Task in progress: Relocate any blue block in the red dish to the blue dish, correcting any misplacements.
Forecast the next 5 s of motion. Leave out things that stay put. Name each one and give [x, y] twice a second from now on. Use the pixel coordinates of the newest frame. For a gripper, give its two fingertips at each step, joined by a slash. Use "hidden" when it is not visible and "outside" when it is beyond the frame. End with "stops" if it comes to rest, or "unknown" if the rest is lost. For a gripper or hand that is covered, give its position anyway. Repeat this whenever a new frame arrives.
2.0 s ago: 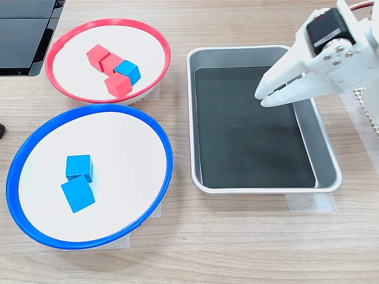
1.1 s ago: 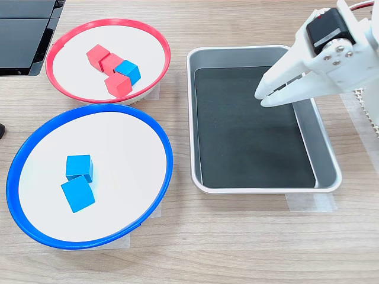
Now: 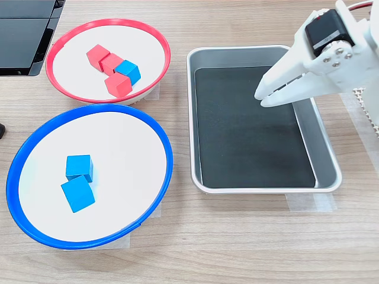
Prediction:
red cube: [118, 85] [118, 85] [118, 85] [118, 85] [118, 85] [118, 85] [119, 85] [119, 86] [119, 86] [128, 87] [131, 88]
gripper: [268, 102]/[267, 101] [225, 28]/[225, 28] [150, 2]/[150, 2] [126, 9]/[126, 9] [138, 33]/[126, 36] [123, 45]/[109, 48] [124, 55]/[108, 59] [127, 66]/[112, 70] [133, 74]/[118, 79] [145, 83]/[130, 90] [146, 84]/[132, 89]

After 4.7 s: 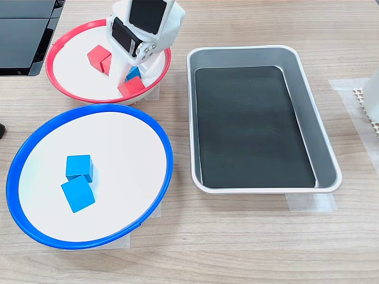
blue cube: [130, 73] [130, 72] [130, 72] [131, 70] [119, 52] [100, 61] [109, 110] [113, 136] [115, 156] [116, 171] [116, 173]
gripper: [146, 84]/[132, 90] [143, 83]/[130, 88] [139, 78]/[130, 82] [141, 77]/[140, 77] [123, 53]/[122, 53] [98, 60]/[96, 60] [113, 126]/[112, 126] [130, 147]/[129, 147] [127, 174]/[126, 174] [131, 176]/[121, 177] [129, 163]/[106, 163]

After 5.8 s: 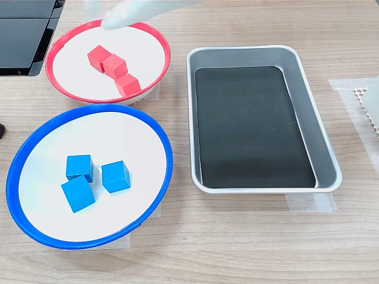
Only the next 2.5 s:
gripper: [95, 18]/[95, 18] [226, 58]/[226, 58] [253, 93]/[253, 93] [255, 101]/[255, 101] stops

